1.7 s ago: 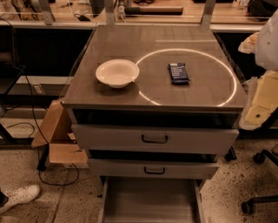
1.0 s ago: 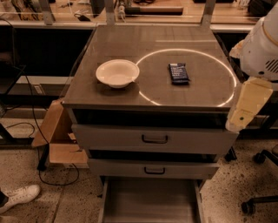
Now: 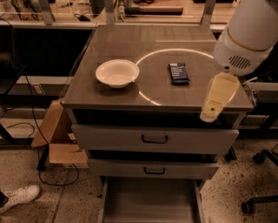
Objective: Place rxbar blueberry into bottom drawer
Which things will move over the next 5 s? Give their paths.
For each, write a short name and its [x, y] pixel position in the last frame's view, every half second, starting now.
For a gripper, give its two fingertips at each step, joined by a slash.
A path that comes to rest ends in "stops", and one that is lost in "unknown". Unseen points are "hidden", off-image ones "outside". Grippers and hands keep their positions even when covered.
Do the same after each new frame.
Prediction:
robot gripper with yellow fingers: [207, 119]/[226, 53] [199, 105]/[223, 47] [195, 100]/[220, 47] [191, 97]/[218, 47] [186, 93]/[215, 45] [178, 86]/[212, 44] [171, 84]/[213, 51] [171, 82]/[213, 50] [169, 77]/[212, 49] [169, 74]/[212, 49] [169, 71]/[211, 49]

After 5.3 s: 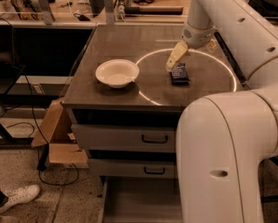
robot gripper with yellow fingers: [169, 70]/[211, 49] [174, 68]/[217, 50] [176, 67]/[218, 50] [174, 66]/[216, 48] [170, 67]/[215, 47] [168, 70]/[214, 49] [166, 72]/[211, 50] [165, 74]/[208, 52] [161, 74]/[204, 54] [157, 74]/[200, 56] [152, 73]/[195, 58]

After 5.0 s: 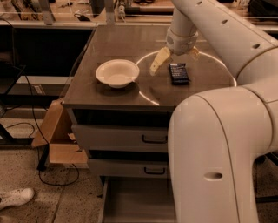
dark blue snack bar: [179, 74] [179, 74] [179, 74] [179, 74] [177, 74] [176, 75] [176, 75] [182, 70] [190, 65] [197, 62] [201, 64]
robot gripper with yellow fingers: [152, 73]/[195, 58] [158, 76]/[200, 62] [161, 78]/[200, 67] [165, 77]/[194, 68] [167, 76]/[187, 70] [167, 76]/[184, 71] [167, 76]/[184, 71] [173, 70]/[189, 65] [181, 61]/[197, 57] [188, 59]/[204, 54] [191, 61]/[207, 56]

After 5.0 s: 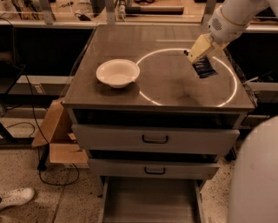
dark blue snack bar: [201, 64] [210, 73] [214, 86] [214, 100] [210, 116] [207, 131] [205, 142] [202, 151] [194, 162] [185, 174] [179, 178]
robot gripper with yellow fingers: [191, 61]/[207, 56] [199, 70]/[216, 64] [202, 83]/[219, 76] [202, 97]/[217, 90] [198, 113]/[213, 106] [195, 128]/[209, 121] [193, 138]/[207, 131] [189, 147]/[203, 141] [182, 158]/[195, 152] [174, 169]/[187, 163] [169, 174]/[182, 168]

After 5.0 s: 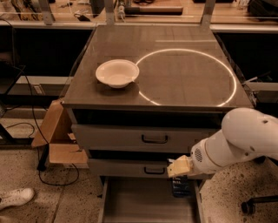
dark blue snack bar: [179, 178] [176, 180] [174, 182] [172, 186] [168, 193] [163, 200] [156, 208] [154, 209] [152, 210] [149, 211] [145, 212]
robot gripper with yellow fingers: [169, 174]/[182, 168] [166, 175]/[178, 169] [164, 177]/[176, 171] [163, 180]/[174, 175] [160, 186]/[171, 182] [156, 193]/[167, 190] [149, 202]/[160, 199] [148, 203]/[159, 201] [146, 204]/[156, 203] [143, 206]/[153, 205] [140, 206]/[150, 206]

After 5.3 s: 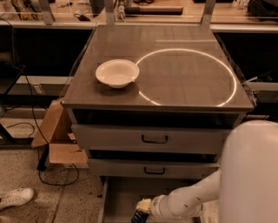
dark blue snack bar: [142, 213] [138, 211] [136, 210] [136, 211] [136, 213] [133, 215] [131, 215] [130, 216] [129, 217] stops
robot gripper with yellow fingers: [137, 207]/[147, 207] [133, 206]/[143, 206] [132, 205]/[142, 206] [133, 206]/[142, 207] [132, 208]/[142, 209] [130, 209]/[139, 211] [128, 210]/[137, 212] [126, 210]/[136, 213] [126, 210]/[136, 215] [127, 211]/[137, 217] [127, 211]/[138, 219]

